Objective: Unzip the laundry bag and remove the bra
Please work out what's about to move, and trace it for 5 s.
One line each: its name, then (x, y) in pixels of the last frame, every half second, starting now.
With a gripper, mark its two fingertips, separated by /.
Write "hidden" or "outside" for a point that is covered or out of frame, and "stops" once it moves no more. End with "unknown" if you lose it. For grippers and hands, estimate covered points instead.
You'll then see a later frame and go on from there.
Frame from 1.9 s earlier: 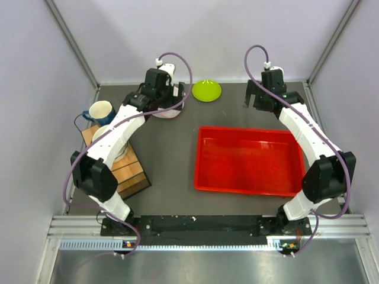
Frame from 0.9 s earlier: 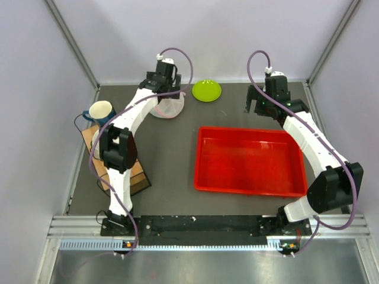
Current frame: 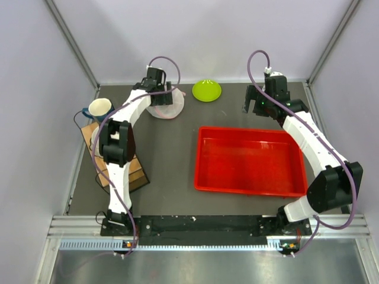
white mesh laundry bag with pink zipper: (165, 102) (169, 100) (196, 98) (202, 99) (202, 100) (208, 93) (225, 96) (230, 104) (227, 108) stops
robot's left gripper: (153, 105)/(169, 104) (166, 95)/(166, 95) (190, 89)/(190, 89) (200, 93)/(200, 93) (200, 93)/(200, 93) (194, 79)/(203, 78) (193, 94)/(208, 92) (195, 99)/(210, 102) (199, 102)/(215, 102) (208, 106)/(220, 95) (211, 107)/(220, 93)
robot's right gripper: (244, 108)/(265, 111) (242, 109)/(263, 112) (220, 102)/(234, 103) (228, 98)/(234, 103) (219, 101)/(222, 106) (223, 97)/(223, 97) (229, 91)/(229, 91) (226, 87)/(228, 92) (246, 92)/(256, 102) (255, 106)/(269, 115) (256, 110)/(272, 118)

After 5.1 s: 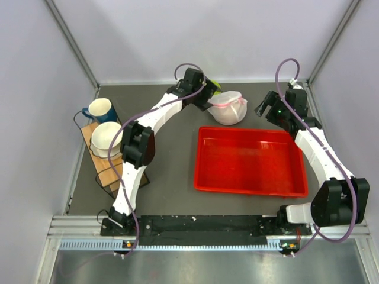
robot's left gripper: (212, 105)/(221, 91) (216, 101)/(216, 101) (220, 100)/(220, 100) (222, 97)/(222, 97) (216, 93)/(223, 90) (204, 112)/(219, 104) (214, 118)/(227, 106) (218, 115)/(226, 106) (220, 107)/(220, 107) (225, 103)/(225, 103) (224, 103)/(224, 103)
robot's right gripper: (256, 110)/(271, 118) (255, 111)/(270, 118) (246, 98)/(254, 110) (243, 97)/(248, 106) (246, 105)/(246, 106) (240, 104)/(240, 104) (240, 103)/(240, 103) (241, 102)/(241, 102) (249, 100)/(254, 106) (232, 123)/(238, 125) (232, 119)/(237, 120)

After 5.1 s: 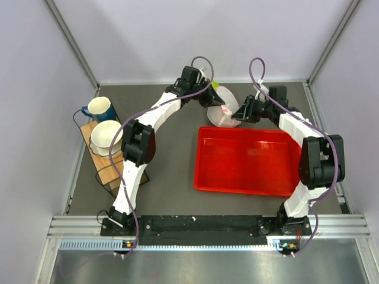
robot's left gripper: (224, 103)/(224, 103) (224, 103)/(224, 103) (224, 104)/(224, 104) (224, 104)/(224, 104) (224, 104)/(224, 104) (224, 104)/(224, 104) (225, 104)/(225, 104) (225, 103)/(225, 103) (225, 104)/(225, 104) (223, 103)/(223, 103) (212, 104)/(224, 97)

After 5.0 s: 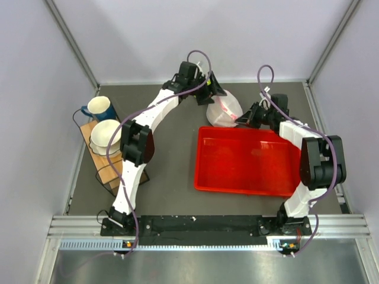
white mesh laundry bag with pink zipper: (224, 109) (222, 110) (222, 110) (224, 108) (226, 108) (226, 107) (217, 110) (216, 111) (218, 109) stops
robot's left gripper: (214, 102)/(225, 95) (213, 116)/(225, 109) (221, 115)/(228, 110) (225, 106)/(225, 106) (223, 106)/(223, 106) (212, 96)/(212, 96) (203, 101)/(216, 94) (206, 112)/(219, 104) (214, 111)/(221, 106) (214, 100)/(214, 100) (205, 99)/(219, 91)
robot's right gripper: (235, 121)/(235, 121) (229, 122)/(229, 122) (230, 121)/(230, 121) (231, 120)/(231, 120) (236, 118)/(236, 118) (240, 118)/(240, 118) (233, 112)/(233, 112) (231, 111)/(231, 111) (231, 112)/(231, 112) (244, 112)/(244, 112) (231, 113)/(231, 113)

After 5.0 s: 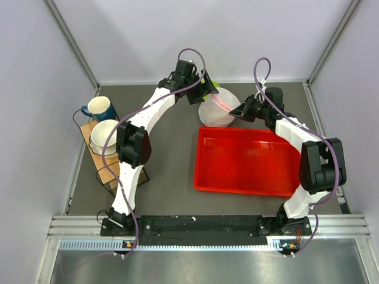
robot's left gripper: (204, 100)/(217, 92) (209, 106)/(224, 98) (219, 103)/(219, 103) (213, 100)/(213, 100) (197, 111)/(212, 103) (213, 105)/(226, 98) (219, 105)/(219, 105) (211, 98)/(211, 98) (201, 116)/(217, 108) (212, 116)/(225, 107) (214, 107)/(214, 107)
robot's right gripper: (231, 113)/(231, 113) (229, 111)/(229, 111) (228, 113)/(228, 113) (238, 118)/(238, 118) (225, 115)/(225, 115) (225, 115)/(225, 115) (227, 116)/(227, 116) (237, 115)/(237, 115) (229, 116)/(229, 116) (228, 116)/(228, 116) (234, 116)/(234, 116)

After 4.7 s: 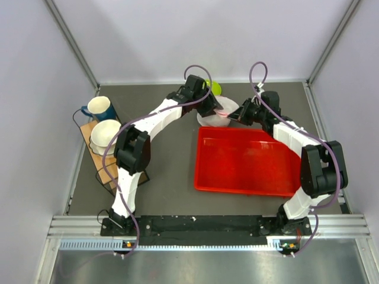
robot's left gripper: (215, 112)/(222, 108) (210, 106)/(210, 106) (212, 99)/(212, 99) (214, 101)/(214, 101) (206, 105)/(216, 98) (199, 102)/(209, 94) (183, 105)/(192, 95) (182, 105)/(191, 96) (183, 106)/(192, 97) (192, 108)/(202, 100) (206, 110)/(216, 103)
robot's right gripper: (228, 116)/(228, 116) (240, 117)/(240, 117) (239, 115)/(239, 115) (238, 113)/(246, 115) (217, 108)/(228, 107) (211, 114)/(224, 111) (205, 114)/(219, 109) (202, 112)/(215, 108) (211, 110)/(211, 109) (218, 105)/(218, 105) (221, 103)/(221, 103)

